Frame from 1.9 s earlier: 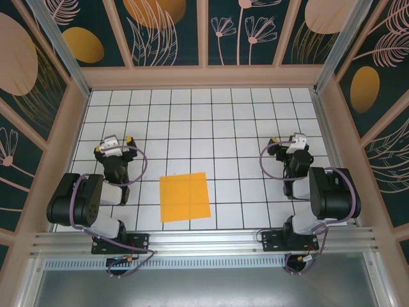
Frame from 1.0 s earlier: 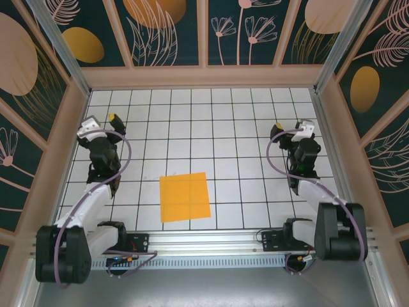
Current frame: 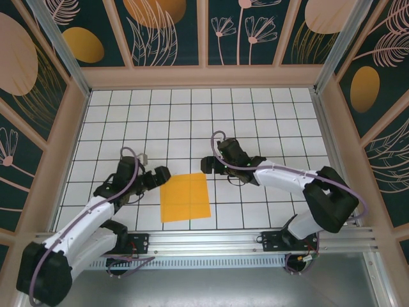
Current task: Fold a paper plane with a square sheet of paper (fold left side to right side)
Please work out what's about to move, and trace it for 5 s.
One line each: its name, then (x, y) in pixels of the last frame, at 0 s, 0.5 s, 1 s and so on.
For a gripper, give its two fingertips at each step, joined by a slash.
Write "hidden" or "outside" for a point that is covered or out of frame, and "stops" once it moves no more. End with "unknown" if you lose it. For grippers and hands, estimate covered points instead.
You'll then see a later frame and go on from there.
orange paper sheet: (185, 197) (185, 197) (187, 196) (187, 195) (203, 180) (223, 163) (238, 148) (229, 145) (224, 143) (223, 147) (218, 162)
robot's left gripper: (153, 180)/(168, 173) (166, 195)/(180, 192) (168, 196)/(181, 193) (169, 195)/(182, 192) (168, 188)/(182, 185) (169, 155)/(186, 152) (190, 122)/(201, 129) (198, 126)/(204, 136) (207, 133)/(209, 141) (207, 145)/(207, 145) (198, 166)/(199, 166)
robot's right gripper: (204, 164)/(222, 164) (198, 169)/(214, 168) (191, 177)/(208, 175) (189, 181)/(204, 180) (200, 183)/(204, 183) (230, 153)/(233, 154) (237, 136)/(238, 135) (234, 136)/(235, 133) (233, 139)/(234, 136) (238, 133)/(242, 129) (245, 133)/(260, 133)

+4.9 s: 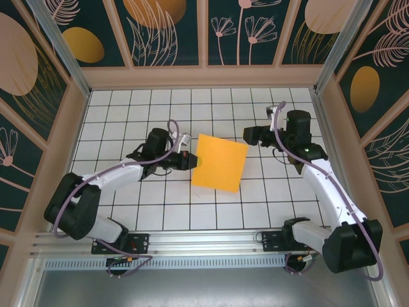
robot's left gripper: (200, 162)/(201, 162) (195, 166)/(196, 166) (195, 161)/(196, 161) (195, 159)/(200, 158) (209, 155)/(216, 154) (211, 157)/(218, 155) (212, 156)/(218, 155) (211, 156)/(218, 154) (203, 151)/(211, 149) (207, 152)/(214, 151) (210, 155)/(217, 155)
robot's right gripper: (244, 131)/(259, 129) (234, 150)/(245, 153) (223, 151)/(232, 154) (222, 156)/(231, 159) (222, 156)/(230, 159) (226, 153)/(234, 157) (221, 148)/(226, 152) (220, 151)/(220, 152) (227, 153)/(228, 153) (230, 155)/(230, 155) (230, 153)/(233, 155)

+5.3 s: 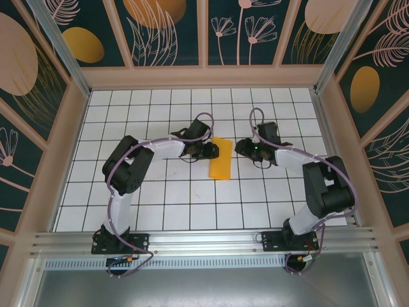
robot's left gripper: (210, 155)/(216, 154) (210, 155)/(217, 155) (210, 155)/(217, 155) (209, 155)/(217, 155) (209, 155)/(217, 155) (209, 155)/(217, 155) (202, 148)/(212, 148) (214, 147)/(221, 146) (214, 157)/(221, 157) stops
robot's right gripper: (237, 149)/(243, 152) (250, 151)/(257, 155) (249, 153)/(256, 156) (245, 153)/(251, 156) (232, 159)/(233, 160) (228, 160)/(229, 160) (228, 160)/(229, 160) (228, 160)/(229, 160) (228, 160)/(229, 160) (229, 159)/(230, 160) (224, 141)/(224, 142)

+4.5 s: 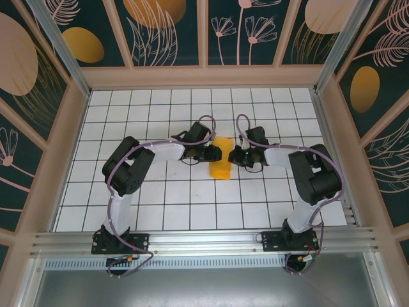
robot's left gripper: (213, 158)/(220, 157) (213, 158)/(220, 157) (213, 158)/(220, 158) (213, 159)/(220, 160) (216, 165)/(222, 167) (219, 171)/(225, 173) (222, 176)/(228, 179) (222, 186)/(228, 188) (215, 164)/(221, 165) (220, 167)/(226, 168) (220, 168)/(226, 168)
robot's right gripper: (229, 159)/(230, 160) (224, 141)/(224, 142) (221, 146)/(222, 146) (222, 146)/(222, 147) (221, 146)/(222, 147) (221, 147)/(222, 147) (221, 147)/(222, 147) (221, 147)/(222, 147) (221, 147)/(222, 147) (221, 147)/(221, 147) (227, 139)/(232, 141)

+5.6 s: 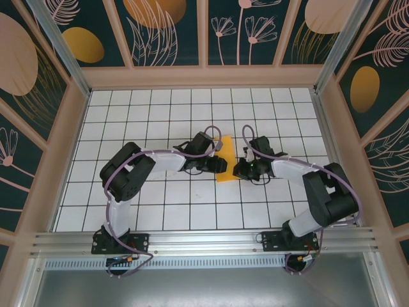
robot's left gripper: (220, 168)/(226, 168) (222, 163)/(229, 163) (218, 157)/(224, 157) (214, 147)/(221, 145) (209, 134)/(215, 132) (194, 128)/(201, 126) (185, 153)/(192, 151) (185, 152)/(193, 150) (204, 155)/(211, 154) (215, 162)/(222, 161) (213, 163)/(221, 162)
robot's right gripper: (234, 174)/(235, 174) (234, 175)/(235, 175) (234, 174)/(235, 175) (234, 174)/(235, 175) (234, 174)/(235, 174) (236, 159)/(245, 161) (230, 166)/(246, 169) (223, 170)/(239, 172) (226, 162)/(241, 165) (230, 138)/(241, 141) (224, 136)/(235, 139)

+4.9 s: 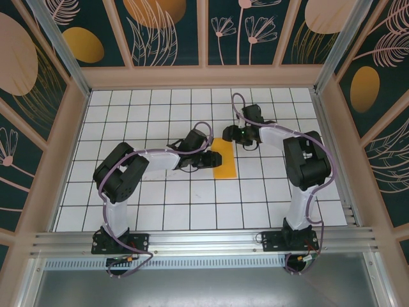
robot's left gripper: (213, 163)/(221, 162) (213, 163)/(221, 162) (213, 163)/(221, 162) (213, 163)/(220, 162) (209, 156)/(218, 156) (214, 163)/(223, 166) (222, 168)/(232, 172) (219, 167)/(228, 170) (222, 167)/(227, 169) (225, 167)/(225, 167) (228, 166)/(229, 167)
robot's right gripper: (225, 137)/(236, 139) (222, 134)/(233, 137) (222, 136)/(230, 138) (225, 141)/(232, 143) (226, 150)/(231, 152) (225, 150)/(227, 151) (223, 148)/(224, 149) (222, 148)/(223, 148) (222, 149)/(223, 150) (221, 148)/(225, 150) (241, 138)/(247, 142)

